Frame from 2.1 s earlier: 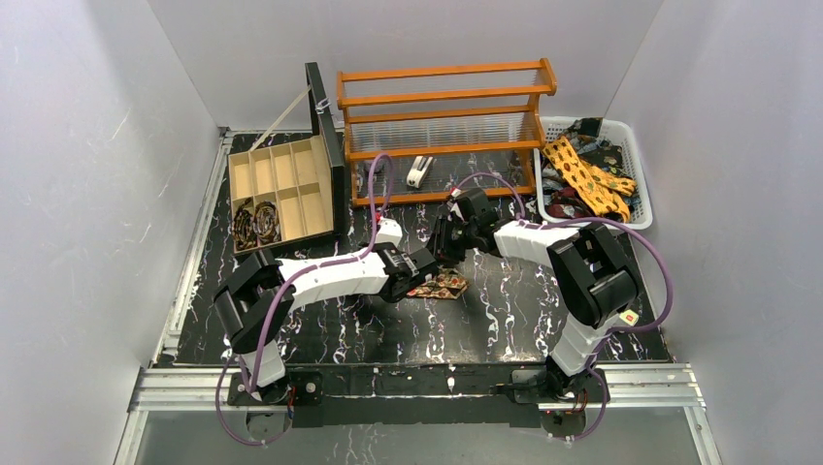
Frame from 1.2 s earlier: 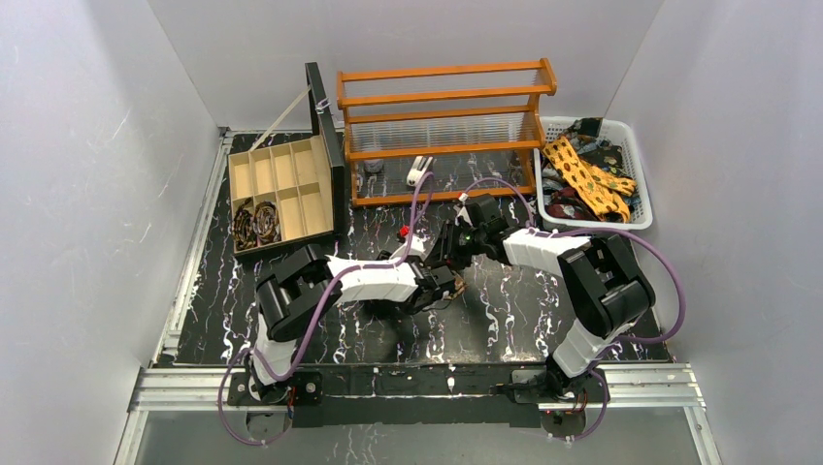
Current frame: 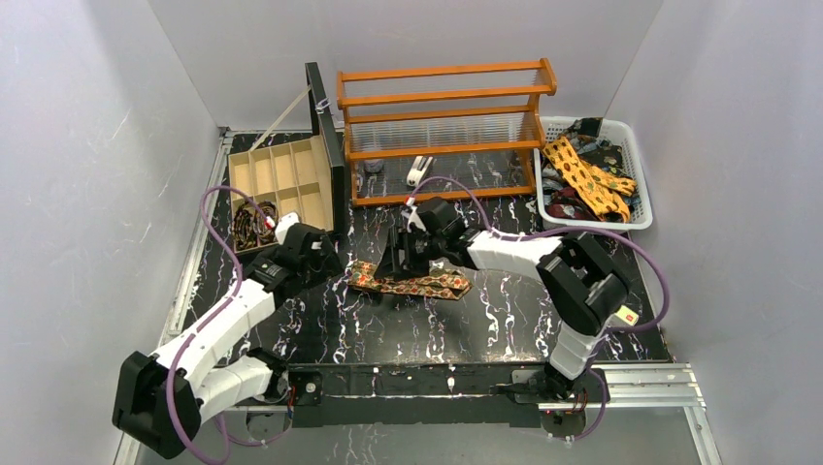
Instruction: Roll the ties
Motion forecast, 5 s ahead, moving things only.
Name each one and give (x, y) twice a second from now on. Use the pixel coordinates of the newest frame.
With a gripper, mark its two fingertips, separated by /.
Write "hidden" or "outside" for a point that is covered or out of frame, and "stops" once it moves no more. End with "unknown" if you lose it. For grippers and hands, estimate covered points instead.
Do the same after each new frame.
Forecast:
orange patterned tie: (409, 281) (409, 281) (418, 278) (422, 277) (420, 277) (419, 278) (420, 279) (420, 279) (413, 292) (400, 307) (402, 306)
robot's left gripper: (312, 280)/(339, 265) (318, 286)/(342, 271) (337, 283)/(360, 269) (345, 282)/(366, 269) (324, 288)/(347, 273) (319, 291)/(342, 276) (318, 293)/(342, 278) (318, 294)/(342, 279) stops
robot's right gripper: (375, 274)/(395, 277) (375, 276)/(386, 278) (390, 275)/(394, 276) (390, 278)/(402, 278) (391, 274)/(405, 250) (378, 283)/(381, 249) (371, 291)/(372, 257) (374, 291)/(375, 262) (372, 299)/(372, 285) (361, 335)/(358, 300) (367, 300)/(391, 281)

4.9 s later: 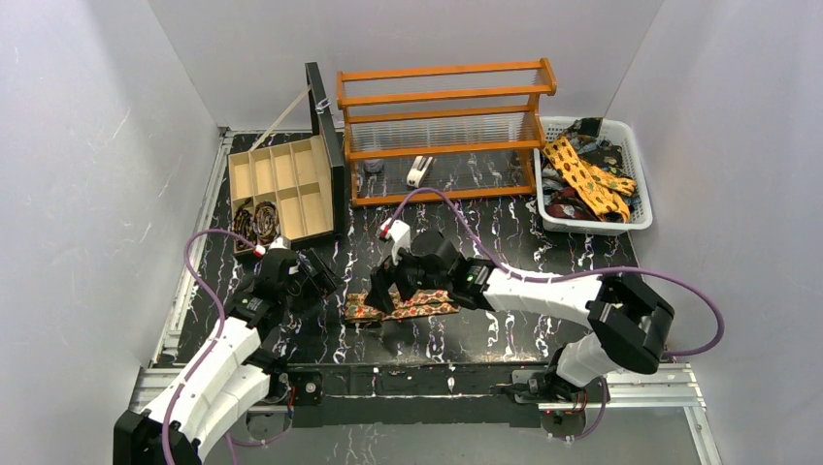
robot's left gripper: (321, 299)/(342, 281) (325, 299)/(346, 282) (330, 300)/(350, 284) (348, 302)/(358, 294) (351, 310)/(360, 305) (344, 308)/(360, 300) (328, 304)/(346, 293) (318, 305)/(337, 293) stops
robot's right gripper: (365, 301)/(387, 277) (372, 306)/(394, 303) (385, 302)/(394, 302) (385, 301)/(395, 301) (383, 301)/(396, 300) (364, 300)/(369, 298) (370, 317)/(372, 316) (360, 310)/(376, 280) (373, 320)/(375, 286) (370, 322)/(368, 290) (369, 320)/(367, 297)

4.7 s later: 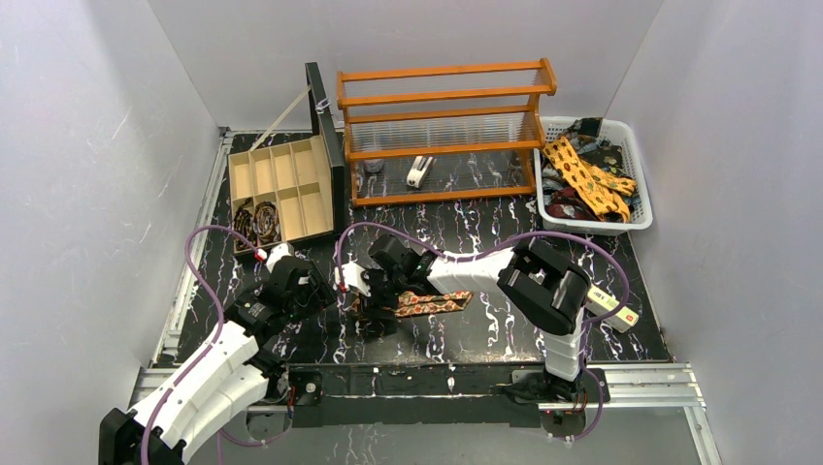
robot's left gripper: (317, 306)/(336, 294) (317, 306)/(336, 294) (320, 303)/(341, 290) (329, 300)/(349, 287) (333, 301)/(353, 288) (335, 302)/(355, 290) (347, 308)/(365, 297) (356, 310)/(371, 299) (360, 310)/(372, 301) (365, 310)/(371, 304) (362, 303)/(368, 299)
robot's right gripper: (369, 320)/(367, 296) (369, 325)/(366, 292) (377, 272)/(402, 255) (385, 305)/(398, 304) (386, 300)/(394, 301) (383, 303)/(392, 303) (387, 304)/(394, 304) (389, 304)/(395, 305) (389, 305)/(394, 306) (388, 305)/(392, 306) (384, 296)/(397, 297)

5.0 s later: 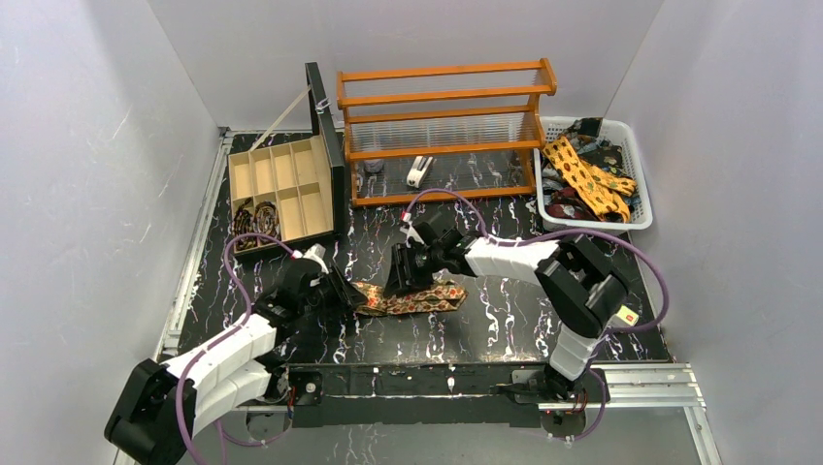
orange patterned tie: (408, 298) (399, 297) (390, 297) (382, 297) (387, 299) (394, 298) (387, 297) stops
robot's left gripper: (362, 303)/(367, 299) (354, 296)/(360, 293) (341, 291)/(348, 289) (331, 288)/(338, 287) (334, 290)/(341, 290) (349, 292)/(368, 294) (372, 284)/(400, 283) (325, 280)/(356, 269) (313, 298)/(340, 281) (327, 304)/(351, 287) (341, 297)/(361, 283)
robot's right gripper: (384, 294)/(397, 294) (401, 295)/(411, 295) (392, 297)/(402, 297) (390, 289)/(400, 290) (414, 272)/(425, 274) (421, 272)/(433, 276) (418, 274)/(431, 278) (391, 281)/(409, 281) (372, 289)/(386, 287) (377, 296)/(386, 295) (381, 294)/(388, 294)

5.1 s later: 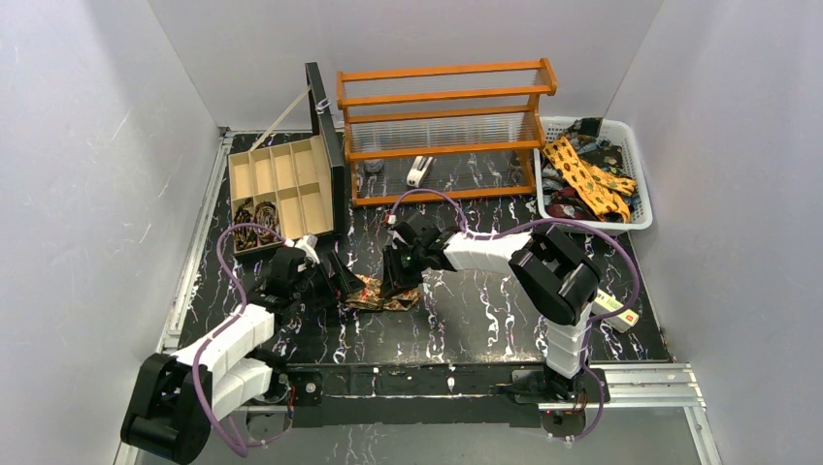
robot's left gripper: (346, 296)/(364, 284) (357, 298)/(368, 291) (358, 296)/(364, 292) (354, 292)/(359, 288) (349, 288)/(355, 284) (344, 286)/(351, 283) (351, 281)/(359, 280) (368, 283)/(379, 284) (390, 285)/(418, 290) (381, 263)/(414, 263) (349, 276)/(379, 268)
robot's right gripper: (382, 295)/(388, 294) (384, 295)/(390, 295) (382, 295)/(391, 295) (395, 286)/(403, 286) (395, 295)/(402, 294) (393, 299)/(400, 299) (419, 281)/(428, 283) (429, 279)/(440, 281) (433, 279)/(445, 283) (422, 267)/(439, 272) (403, 277)/(419, 282)

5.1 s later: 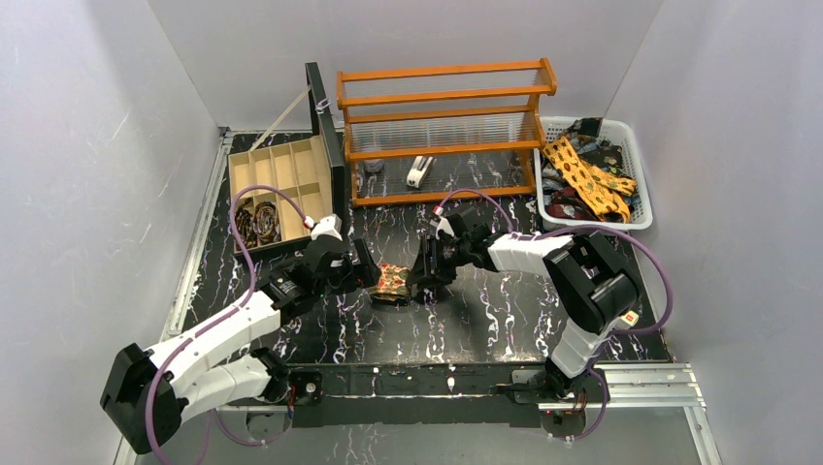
robot's left gripper: (351, 279)/(380, 271) (360, 283)/(386, 273) (357, 289)/(382, 277) (349, 292)/(372, 278) (353, 296)/(376, 283) (358, 292)/(380, 279) (370, 284)/(390, 275) (376, 287)/(390, 274) (383, 291)/(396, 276) (391, 295)/(400, 281) (392, 294)/(398, 285)
robot's right gripper: (406, 282)/(418, 286) (409, 287)/(417, 290) (399, 270)/(417, 269) (383, 262)/(393, 254) (391, 277)/(400, 271) (398, 285)/(406, 284) stops

